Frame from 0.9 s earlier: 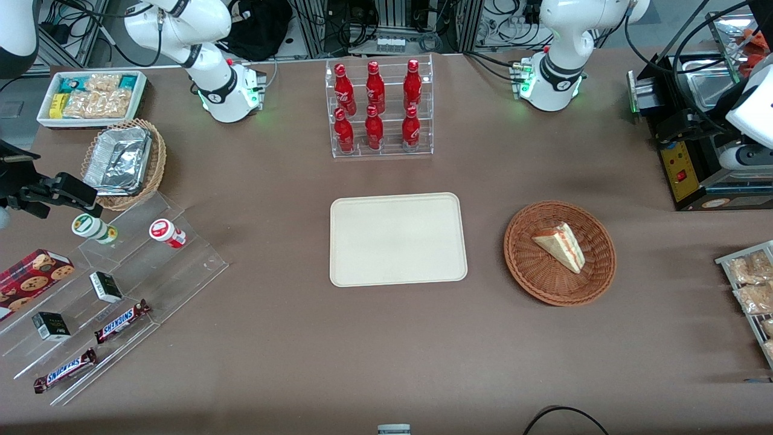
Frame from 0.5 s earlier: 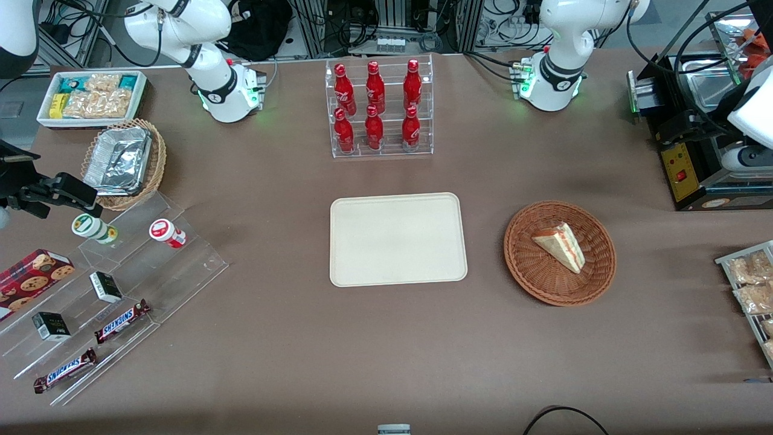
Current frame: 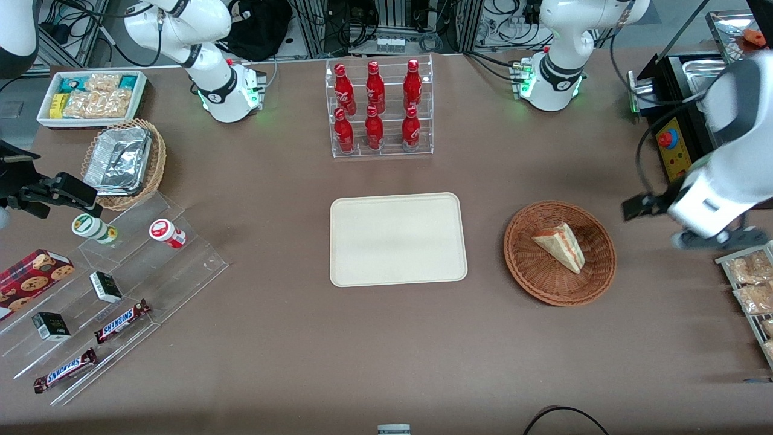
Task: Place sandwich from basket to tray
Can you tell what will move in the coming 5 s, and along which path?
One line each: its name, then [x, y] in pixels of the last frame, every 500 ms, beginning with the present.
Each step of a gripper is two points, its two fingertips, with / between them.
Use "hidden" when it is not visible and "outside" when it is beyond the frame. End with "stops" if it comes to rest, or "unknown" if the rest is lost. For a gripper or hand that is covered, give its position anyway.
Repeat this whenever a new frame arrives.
triangular sandwich: [560, 247] [560, 247] [560, 247] [560, 247] [564, 250] [581, 250] [519, 248] [424, 244] [414, 241] [403, 238] [395, 236]
gripper: [628, 214]/[674, 212] [576, 248]/[610, 236] [556, 245]/[581, 225] [549, 244]/[572, 223] [553, 245]/[564, 234] [585, 240]/[591, 234] [509, 233]/[515, 230] [418, 226]/[424, 225] [399, 226]/[404, 226] [396, 227]/[401, 227] [392, 222]/[398, 222]

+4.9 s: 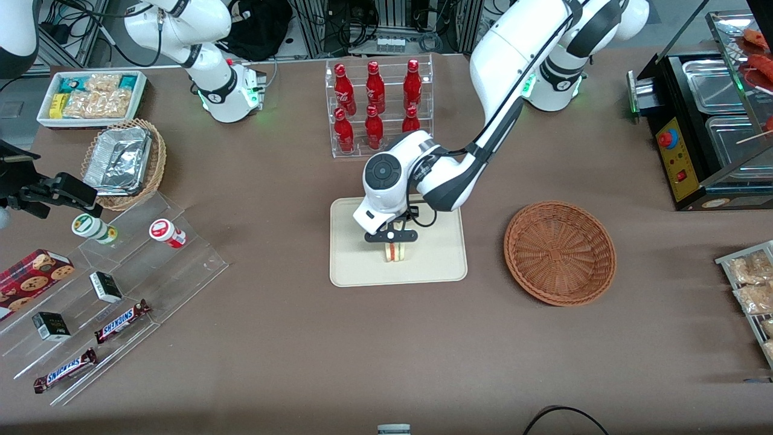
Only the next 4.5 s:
gripper: [392, 222]/[398, 222] [383, 224]/[405, 222] [392, 222]/[429, 213] [490, 195]/[530, 175] [595, 177]/[643, 162] [654, 162]/[706, 159] [684, 157]/[736, 161] [691, 145]/[745, 147] [671, 153]/[725, 152] [669, 168]/[724, 168]

